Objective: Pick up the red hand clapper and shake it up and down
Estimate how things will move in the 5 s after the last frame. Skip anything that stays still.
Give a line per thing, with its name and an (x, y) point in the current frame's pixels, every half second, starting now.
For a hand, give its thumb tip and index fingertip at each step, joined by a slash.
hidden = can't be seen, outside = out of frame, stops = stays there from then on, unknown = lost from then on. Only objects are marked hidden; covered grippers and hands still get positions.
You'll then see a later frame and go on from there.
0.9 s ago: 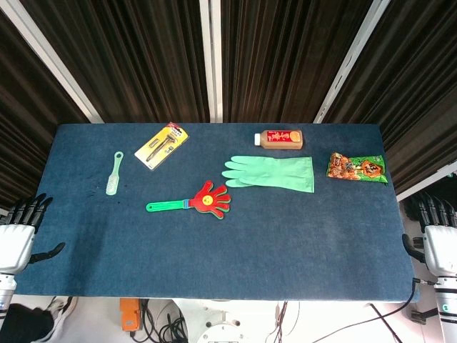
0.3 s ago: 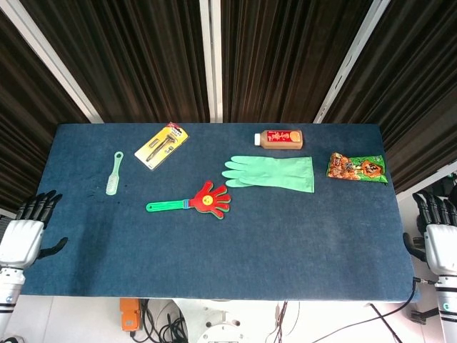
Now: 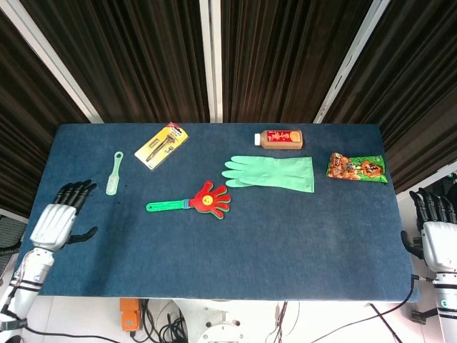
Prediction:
red hand clapper: (194, 202) (194, 202) (194, 202) (194, 202) (194, 201) (192, 197) (188, 195) (187, 191) (184, 206) (179, 200) (157, 176)
left robot hand: (96, 228)/(96, 184) (150, 227)/(156, 184) (172, 219)/(174, 182) (182, 215)/(186, 188) (179, 208)/(184, 194) (177, 202)/(180, 191) (174, 201)/(175, 190) (171, 201)/(172, 190) (168, 204)/(170, 195) (165, 202)/(167, 193) (154, 188)/(154, 180)
right robot hand: (403, 231)/(411, 191) (409, 234)/(418, 194) (413, 234)/(423, 195) (414, 234)/(424, 195) stops

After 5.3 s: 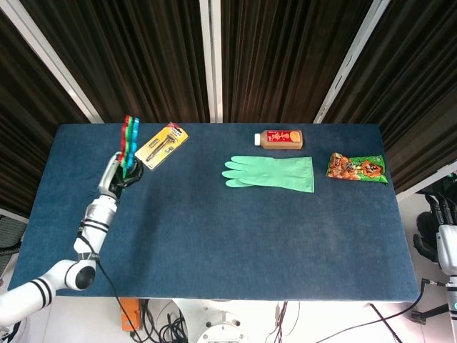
red hand clapper: (128, 149) (152, 182) (164, 204) (125, 151) (151, 185) (152, 194) (114, 145) (150, 188) (163, 211) (170, 195) (175, 189)
left robot hand: (139, 171)/(136, 164) (139, 187)/(139, 177) (148, 196)/(151, 189) (137, 172)/(133, 165) (142, 190)/(142, 180) (142, 193)/(144, 185) (130, 170)/(127, 161) (140, 191)/(141, 181) (146, 206)/(150, 197) (157, 202)/(157, 190) (167, 199)/(164, 185)

